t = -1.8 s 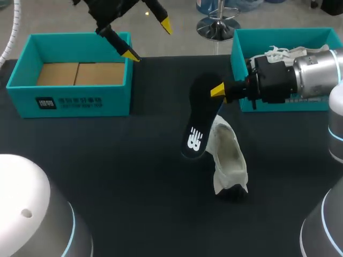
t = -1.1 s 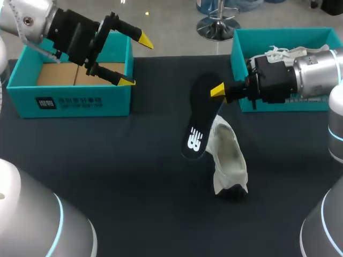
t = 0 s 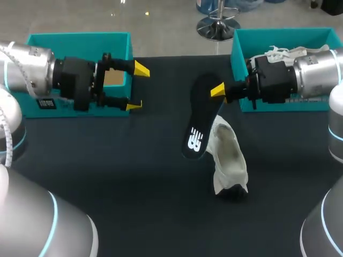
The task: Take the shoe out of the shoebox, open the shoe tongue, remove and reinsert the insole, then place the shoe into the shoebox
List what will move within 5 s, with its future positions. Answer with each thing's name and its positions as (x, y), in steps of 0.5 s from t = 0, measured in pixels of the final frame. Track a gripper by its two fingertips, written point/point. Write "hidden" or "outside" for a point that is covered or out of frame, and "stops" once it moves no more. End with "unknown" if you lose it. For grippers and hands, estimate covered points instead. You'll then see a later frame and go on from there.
black insole: (204, 115) (204, 115) (204, 115) (203, 114) (202, 112) (194, 115) (175, 127) (169, 130) (167, 130) (168, 132) (172, 141)
robot's left gripper: (148, 76)/(142, 103) (171, 86)/(167, 113) (194, 88)/(189, 115) (202, 97)/(199, 112) (201, 103)/(201, 105) (193, 106)/(192, 108) (174, 118)/(173, 119) (167, 120)/(167, 122) (167, 120)/(167, 122) (167, 120)/(167, 122) (171, 131)/(170, 133)
robot's right gripper: (211, 95)/(211, 96) (211, 95)/(211, 96) (211, 95)/(211, 96) (211, 95)/(211, 96) (211, 95)/(212, 96) (224, 83)/(231, 96) (234, 77)/(254, 87) (233, 82)/(259, 85) (258, 94)/(280, 88) (281, 97)/(302, 86) (282, 99)/(304, 88)

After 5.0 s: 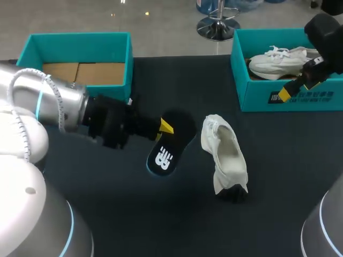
black insole: (172, 141) (190, 175) (202, 174) (215, 172) (222, 172) (225, 170) (224, 169) (223, 171) (226, 171) (230, 168) (230, 166)
robot's left gripper: (171, 131)/(170, 133) (187, 166)/(186, 168) (198, 170)/(198, 172) (212, 167)/(212, 169) (223, 166)/(222, 167) (222, 164)/(221, 166) (221, 164)/(220, 166) (219, 165)/(218, 167) (225, 169)/(224, 170) (225, 163)/(224, 164) (228, 156)/(222, 166)

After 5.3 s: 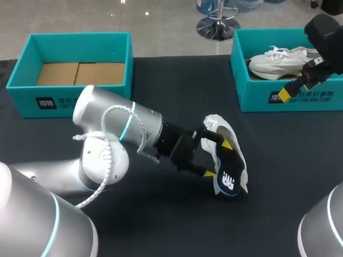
black insole: (230, 166) (230, 166) (229, 162) (229, 157) (229, 157) (229, 155) (229, 150) (229, 150) (228, 149) stops
robot's left gripper: (230, 150)/(217, 172) (228, 159)/(223, 167) (226, 157)/(225, 159) (225, 153)/(224, 155) (229, 151)/(222, 162) (226, 156)/(225, 157) (227, 149)/(225, 152) (229, 149)/(220, 161) (226, 159)/(225, 160) (224, 153)/(224, 153) (231, 148)/(223, 160)

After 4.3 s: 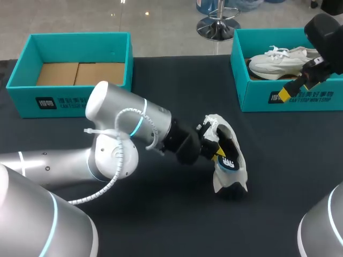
robot's left gripper: (224, 156)/(223, 156) (228, 151)/(224, 157) (229, 150)/(223, 159) (227, 155)/(226, 156) (227, 151)/(226, 152) (228, 151)/(221, 160) (228, 151)/(221, 161) (227, 159)/(226, 159) (228, 158)/(227, 159) (229, 152)/(222, 161) (225, 161)/(225, 161)

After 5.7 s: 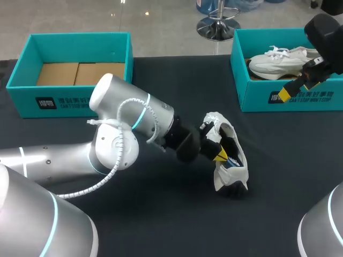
robot's left gripper: (226, 158)/(226, 158) (224, 146)/(211, 156) (226, 148)/(199, 159) (223, 148)/(203, 156) (222, 157)/(221, 157) (223, 163)/(223, 163) (227, 167)/(227, 167) (228, 168)/(227, 168) (231, 177)/(231, 177) (231, 170)/(231, 170) (229, 177)/(229, 177)
robot's right gripper: (282, 99)/(304, 88) (282, 99)/(304, 88) (282, 99)/(304, 88) (288, 97)/(310, 87) (302, 102)/(323, 92) stops

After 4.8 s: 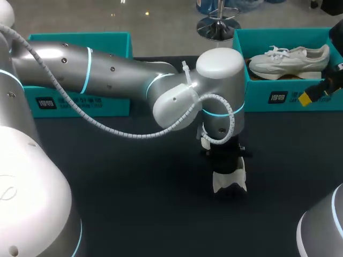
robot's left gripper: (227, 177)/(227, 177) (232, 164)/(232, 164) (228, 154)/(227, 154) (235, 155)/(218, 154) (240, 153)/(212, 153) (240, 139)/(211, 139) (233, 119)/(206, 118) (222, 119)/(217, 119) (212, 140)/(212, 140) (217, 121)/(216, 121) (221, 134)/(221, 134)

